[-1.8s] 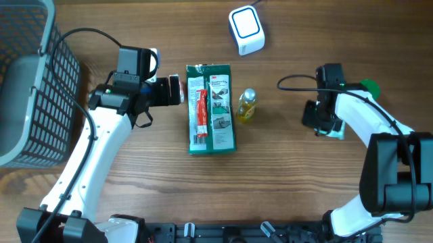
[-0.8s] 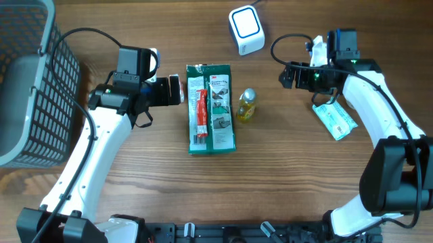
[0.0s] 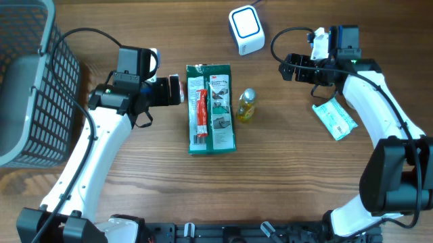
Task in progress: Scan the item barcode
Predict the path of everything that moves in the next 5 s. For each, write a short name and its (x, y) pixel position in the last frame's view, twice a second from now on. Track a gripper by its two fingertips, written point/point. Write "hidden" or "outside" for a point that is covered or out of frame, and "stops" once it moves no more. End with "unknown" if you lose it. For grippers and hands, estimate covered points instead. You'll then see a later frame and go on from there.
yellow bottle with silver cap: (247, 105) (247, 105) (247, 105) (247, 105) (247, 105) (246, 105) (249, 107) (255, 107) (265, 103) (272, 101) (271, 108)
robot's right gripper: (280, 68)/(308, 72) (280, 68)/(308, 72) (284, 68)/(303, 75) (268, 91)/(290, 105) (236, 96)/(259, 110) (235, 97)/(257, 110) (241, 100)/(255, 105) (245, 104)/(259, 102) (268, 97)/(282, 95) (265, 98)/(279, 96) (265, 106)/(279, 103)

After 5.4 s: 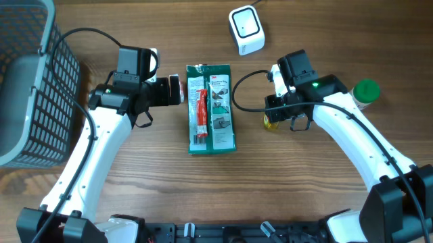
yellow bottle with silver cap: (273, 114) (273, 114) (273, 114) (272, 111) (271, 107) (269, 102) (260, 111) (266, 100) (282, 55) (270, 38) (257, 22)
robot's right gripper: (267, 112)/(281, 109) (258, 114)/(289, 107) (258, 104)/(289, 101) (261, 109)/(288, 109) (262, 107)/(284, 108) (275, 99)/(285, 100) (273, 107)/(273, 105) (277, 103)/(282, 102) (277, 37)/(290, 35) (230, 12)/(239, 6) (237, 10)/(244, 4)

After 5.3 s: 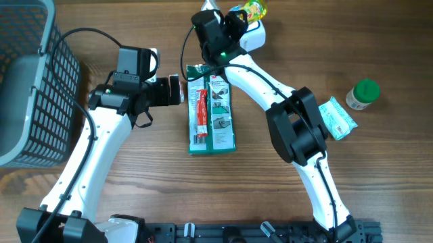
yellow bottle with silver cap: (250, 11) (276, 24) (308, 43) (349, 79) (346, 79) (343, 78) stops
robot's right gripper: (238, 20)/(243, 13) (255, 7)/(260, 0) (313, 55)/(326, 51) (341, 66)/(353, 69) (332, 75)/(356, 79) (334, 48)/(366, 53) (253, 96)/(265, 95) (233, 113)/(249, 110) (231, 110)/(255, 110) (235, 105)/(262, 106) (235, 102)/(259, 103)

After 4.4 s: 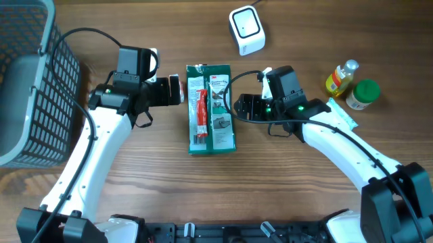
red stick sachet: (202, 113) (202, 113) (202, 112) (202, 112) (205, 120) (209, 129) (211, 133) (212, 135) (210, 131) (208, 126) (214, 83)
robot's right gripper: (236, 106)/(261, 107) (234, 101)/(260, 102) (208, 112)/(222, 111) (197, 128)/(210, 125) (209, 117)/(210, 117) (220, 140)/(221, 140) (225, 148)/(225, 147) (224, 148)/(225, 147) (221, 144)/(222, 144) (220, 143)/(221, 142) (225, 114)/(226, 113)

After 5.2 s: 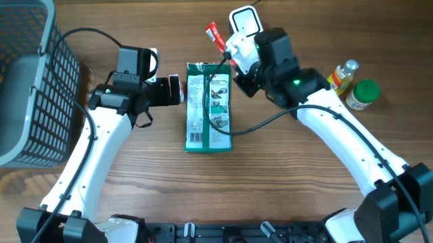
red stick sachet: (223, 46) (239, 20) (254, 28) (261, 52) (269, 90) (277, 121) (281, 123) (286, 126) stops
robot's left gripper: (144, 89)/(177, 87) (144, 89)/(177, 87) (144, 89)/(177, 87) (144, 89)/(177, 87) (144, 89)/(177, 87) (144, 89)/(177, 87) (144, 89)/(177, 87) (144, 89)/(177, 87) (144, 87)/(177, 85) (116, 78)/(147, 67) (92, 86)/(121, 69)
robot's right gripper: (235, 67)/(236, 67) (257, 33)/(257, 32) (265, 36)/(265, 35) (268, 52)/(268, 51) (252, 76)/(253, 76) (279, 134)/(280, 133) (289, 129)/(305, 126) (224, 97)/(240, 97) (214, 107)/(239, 107) (209, 104)/(226, 103) (163, 85)/(189, 73)

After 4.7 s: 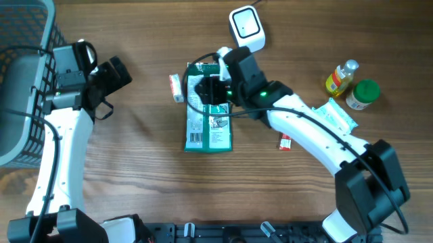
small red and white packet: (177, 88) (177, 88) (177, 88) (175, 86) (216, 76) (233, 97) (222, 110) (225, 111) (227, 110) hidden hidden
robot's right gripper: (194, 88)/(214, 85) (166, 80)/(190, 70) (165, 89)/(184, 80) (173, 91)/(179, 89) (220, 78)/(223, 78) (249, 98)/(250, 99) (221, 113)/(223, 114) (223, 112)/(238, 117) (222, 94)/(242, 91) (210, 112)/(230, 105) (206, 109)/(234, 100)

